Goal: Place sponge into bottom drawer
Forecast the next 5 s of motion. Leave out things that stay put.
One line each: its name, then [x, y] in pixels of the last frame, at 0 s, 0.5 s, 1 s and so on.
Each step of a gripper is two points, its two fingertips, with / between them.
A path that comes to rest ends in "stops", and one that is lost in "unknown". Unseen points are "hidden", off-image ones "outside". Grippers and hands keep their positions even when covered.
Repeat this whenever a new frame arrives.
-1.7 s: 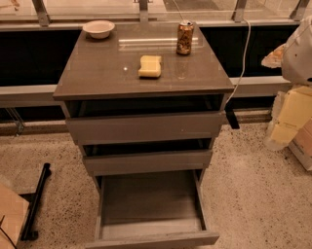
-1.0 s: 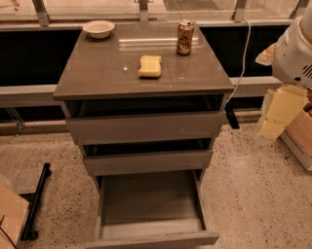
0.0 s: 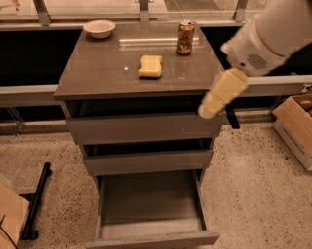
yellow sponge: [150, 67] [150, 67] [150, 67] [150, 67] [150, 67] [149, 66] [148, 66] [147, 66] [146, 63] [141, 70] [131, 94]
robot gripper with yellow fingers: [205, 114]/[223, 49] [176, 92]/[197, 38] [158, 84]/[181, 39] [146, 82]/[171, 44] [135, 81]/[160, 50] [135, 77]/[156, 54] [135, 74]/[151, 58] [136, 71]/[148, 60] [136, 68]/[148, 56] [130, 76]/[143, 63] [120, 101]/[133, 86]

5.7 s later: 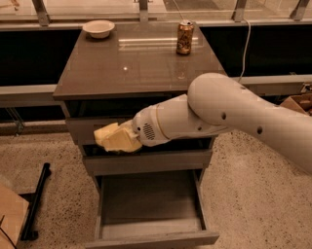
yellow sponge: [115, 138] [112, 141] [114, 153] [125, 165] [136, 176] [134, 180] [136, 185] [139, 189] [139, 190] [142, 193] [145, 196]
robot gripper with yellow fingers: [105, 146]/[117, 130] [103, 150]/[115, 133] [106, 161]/[117, 145] [118, 171]/[127, 158] [130, 182]/[138, 170] [128, 185]/[136, 173] [131, 190]/[138, 178] [134, 193]/[141, 183] [134, 194]/[141, 184] [136, 197]/[144, 187] [139, 199]/[146, 190]

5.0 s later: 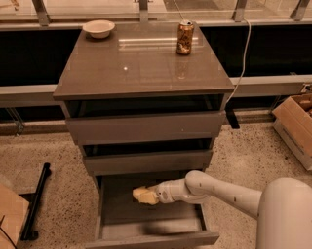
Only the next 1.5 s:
yellow sponge: [145, 196] [149, 200] [151, 203] [152, 204]
robot gripper with yellow fingers: [139, 199]/[146, 190] [143, 203]/[150, 194] [146, 206]/[152, 197] [146, 208]/[153, 199]

